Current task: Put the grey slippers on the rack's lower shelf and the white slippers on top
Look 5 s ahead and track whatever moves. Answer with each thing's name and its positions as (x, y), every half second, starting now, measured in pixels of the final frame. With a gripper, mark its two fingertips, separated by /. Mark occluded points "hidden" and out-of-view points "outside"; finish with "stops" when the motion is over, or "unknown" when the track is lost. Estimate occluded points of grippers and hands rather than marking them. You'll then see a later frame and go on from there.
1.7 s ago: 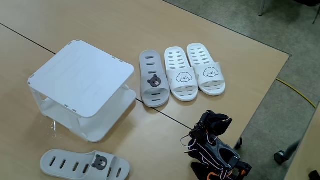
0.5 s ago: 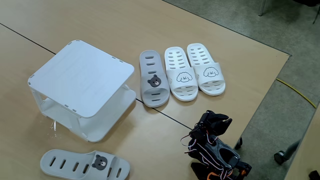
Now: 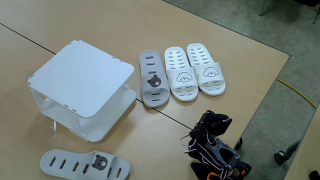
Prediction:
grey bear slipper: (85, 165) (85, 165) (85, 165) (85, 165) (85, 165) (85, 165) (86, 166) (89, 168) (99, 165) (116, 148) (122, 132)
gripper: (231, 116)/(231, 116) (231, 116)/(231, 116) (175, 86)/(175, 86) (130, 140)/(130, 140) (119, 168)/(120, 173) (112, 161)/(113, 168) (97, 157)/(98, 164) (87, 159)/(87, 159) (102, 158)/(103, 158) (126, 140)/(126, 140) (132, 117)/(132, 117)

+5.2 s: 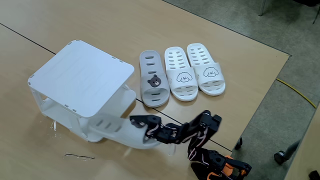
grey bear slipper: (122, 130) (102, 123) (84, 116) (78, 115) (78, 116) (82, 117) (87, 119) (87, 120) (90, 121) (92, 124) (95, 127)
gripper: (130, 117)/(130, 117) (106, 110)/(106, 110) (88, 103)/(88, 103) (87, 95)/(87, 95) (82, 102)/(82, 109) (89, 107)/(90, 117) (89, 112)/(91, 122) (89, 113)/(92, 124) (91, 117)/(94, 128) (92, 122)/(93, 130) (96, 124)/(97, 134)

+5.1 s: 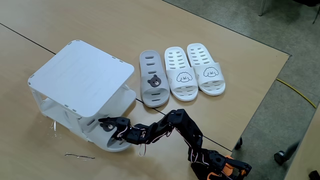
grey bear slipper: (97, 128) (110, 134) (92, 122) (76, 113) (78, 114) (81, 116) (86, 120) (89, 121) (93, 121) (98, 122) (98, 122)
gripper: (97, 126)/(98, 136) (112, 124)/(112, 134) (95, 113)/(95, 113) (76, 107)/(76, 108) (77, 106)/(80, 118) (82, 112)/(83, 122) (91, 116)/(91, 125) (93, 113)/(93, 125) (98, 113)/(98, 124) (105, 109)/(105, 120) (109, 110)/(109, 119)

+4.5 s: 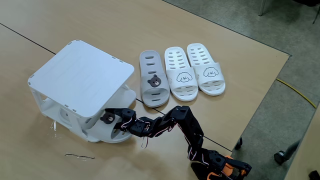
grey bear slipper: (98, 122) (98, 122) (98, 122) (98, 122) (98, 122) (98, 122) (98, 122) (98, 122) (98, 122) (93, 120) (86, 118)
grey bear slipper: (154, 78) (154, 78) (154, 78) (154, 78) (153, 77) (153, 73) (160, 74) (162, 83) (145, 104) (135, 108) (128, 108)
gripper: (105, 109)/(105, 120) (109, 110)/(109, 119) (128, 105)/(127, 114) (156, 79)/(154, 87) (154, 75)/(152, 82) (154, 67)/(154, 68) (163, 64)/(163, 64) (172, 79)/(172, 80) (150, 100)/(150, 100) (139, 110)/(139, 111) (121, 98)/(121, 98)

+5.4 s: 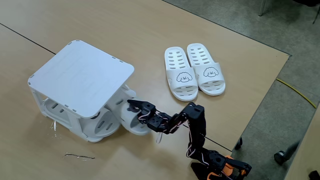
grey bear slipper: (122, 107) (114, 100) (102, 92) (100, 91) (105, 94) stops
white puppy slipper: (181, 74) (181, 74) (181, 74) (181, 74) (181, 74) (181, 74) (181, 74) (181, 74) (181, 74) (181, 70) (185, 50)
gripper: (126, 102)/(126, 102) (122, 92)/(122, 93) (105, 88)/(105, 88) (101, 85)/(100, 92) (108, 90)/(108, 100) (121, 87)/(121, 97) (161, 84)/(161, 85) (190, 89)/(190, 90) (187, 76)/(184, 83) (183, 67)/(181, 74) (181, 58)/(181, 59)

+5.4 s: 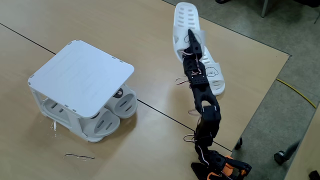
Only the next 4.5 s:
white puppy slipper: (188, 34) (143, 65) (84, 91) (69, 89) (73, 82) (76, 84) stops
gripper: (189, 30)/(189, 30) (148, 45)/(148, 45) (92, 92)/(92, 92) (74, 75)/(74, 75) (76, 71)/(75, 84) (83, 73)/(84, 85) (86, 80)/(87, 88) (104, 79)/(105, 87) (147, 73)/(144, 78) (164, 87)/(162, 92)

